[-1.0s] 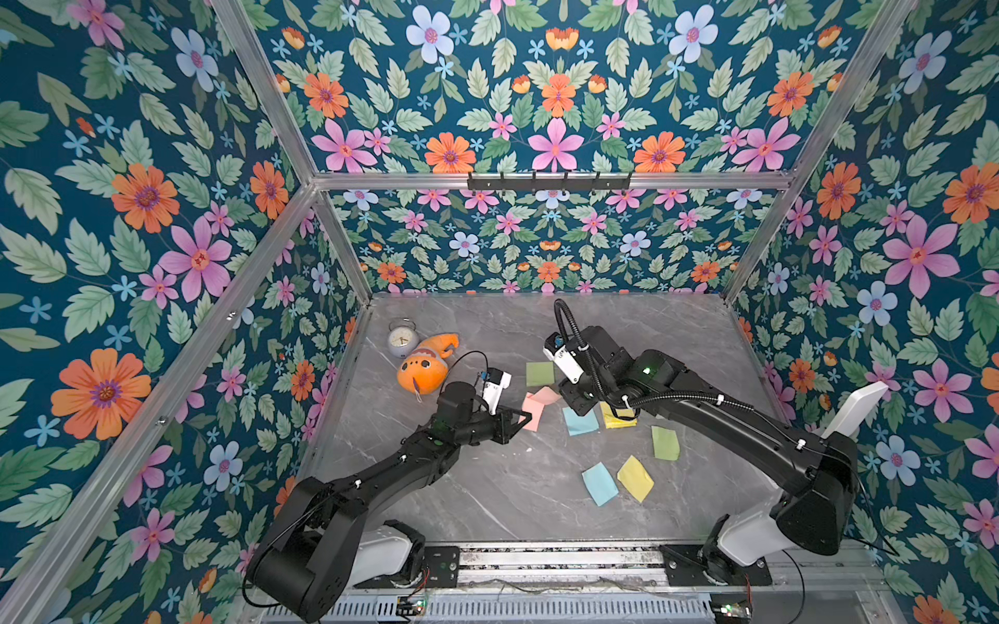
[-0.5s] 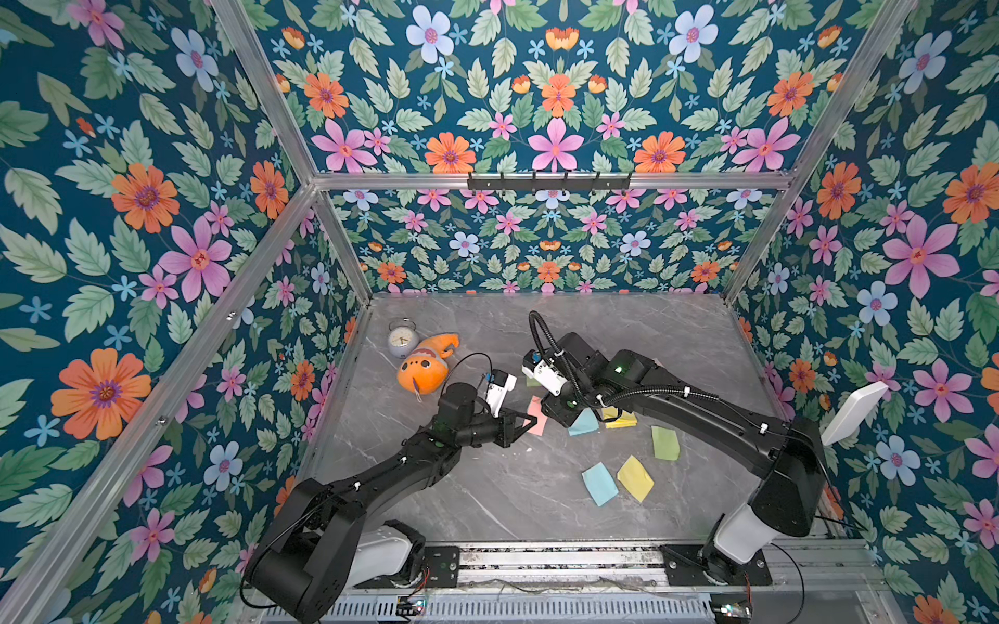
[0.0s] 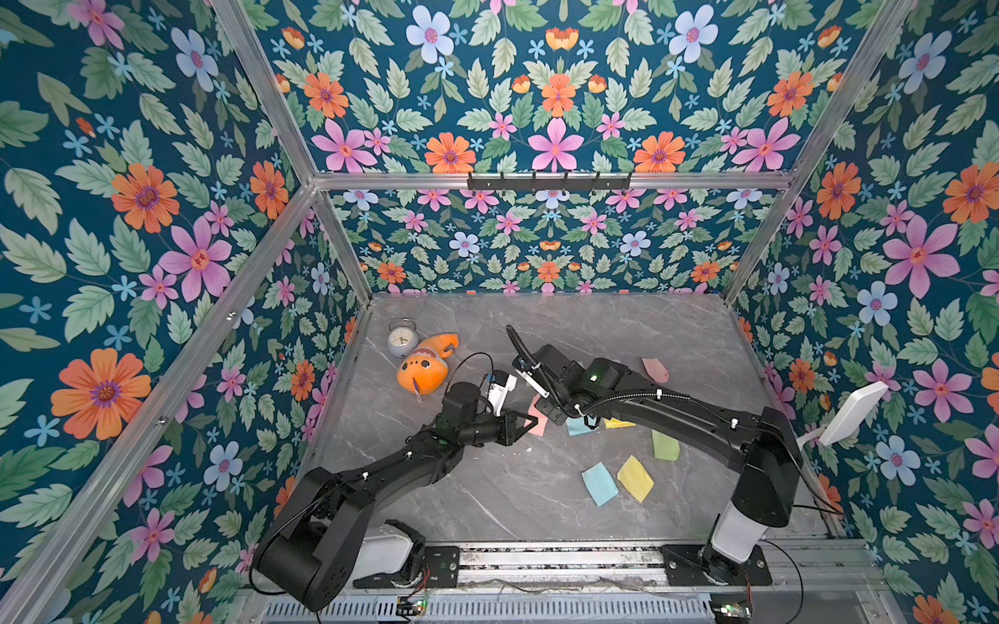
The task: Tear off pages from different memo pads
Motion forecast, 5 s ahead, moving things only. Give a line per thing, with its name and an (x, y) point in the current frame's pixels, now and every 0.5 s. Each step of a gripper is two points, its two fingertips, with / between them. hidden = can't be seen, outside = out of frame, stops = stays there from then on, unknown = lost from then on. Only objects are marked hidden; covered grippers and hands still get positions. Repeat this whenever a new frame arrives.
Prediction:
pink memo page: (539, 415) (531, 416) (537, 417) (534, 424) hidden (556, 487) stops
robot's left gripper: (536, 421)/(536, 421) (530, 421)/(530, 421) (536, 422)/(536, 422) (524, 423)/(534, 419) (499, 418)/(512, 414) (490, 407)/(504, 404) (425, 374)/(455, 372) (395, 385)/(428, 381) stops
robot's right gripper: (551, 393)/(552, 393) (565, 375)/(565, 375) (579, 390)/(579, 390) (569, 435)/(569, 435) (545, 490)/(552, 482) (550, 457)/(563, 450) (697, 388)/(725, 396) (688, 390)/(713, 397) (670, 397)/(695, 399) (669, 376)/(707, 380) (674, 377)/(712, 384)

